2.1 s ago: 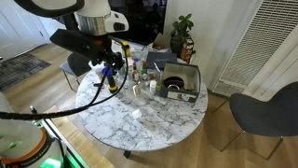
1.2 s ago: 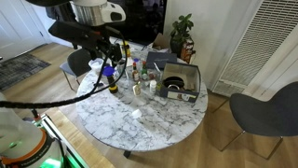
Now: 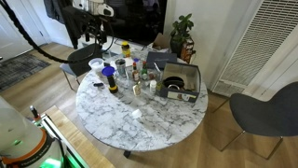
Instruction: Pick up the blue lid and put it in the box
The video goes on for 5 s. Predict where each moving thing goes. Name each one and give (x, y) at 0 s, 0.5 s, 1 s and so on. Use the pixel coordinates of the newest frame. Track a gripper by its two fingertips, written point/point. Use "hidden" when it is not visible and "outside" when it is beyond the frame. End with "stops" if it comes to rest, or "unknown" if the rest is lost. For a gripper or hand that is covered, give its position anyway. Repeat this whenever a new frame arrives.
gripper: (101, 49)/(89, 42) (96, 51)/(86, 43) (89, 57)/(84, 50) (90, 62)/(87, 55) (95, 63)/(92, 56) (101, 68)/(99, 62) (103, 69)/(102, 63) (105, 70)/(105, 65) (108, 69)/(108, 67) (109, 68)/(109, 67) (112, 66)/(112, 66)

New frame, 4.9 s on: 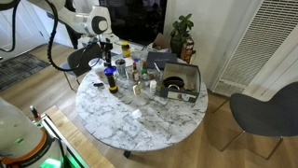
blue round lid: (110, 70) (121, 67) (131, 64) (137, 64) (152, 64) (167, 62) (167, 65) (166, 73) (166, 78) hidden hidden
gripper: (110, 67)/(110, 66) (119, 65)/(119, 65) (130, 63)/(130, 63) (130, 62)/(130, 62) (147, 62)/(147, 62) (162, 60)/(162, 60) (163, 62)/(163, 62) (162, 70)/(162, 70) (164, 75)/(164, 75) (167, 77)/(167, 77) (165, 79)/(165, 79)

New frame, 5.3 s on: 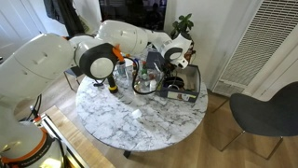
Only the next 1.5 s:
gripper: (165, 79)/(165, 77) (172, 72)/(169, 65) (173, 66)/(164, 60) (158, 61)/(148, 58)

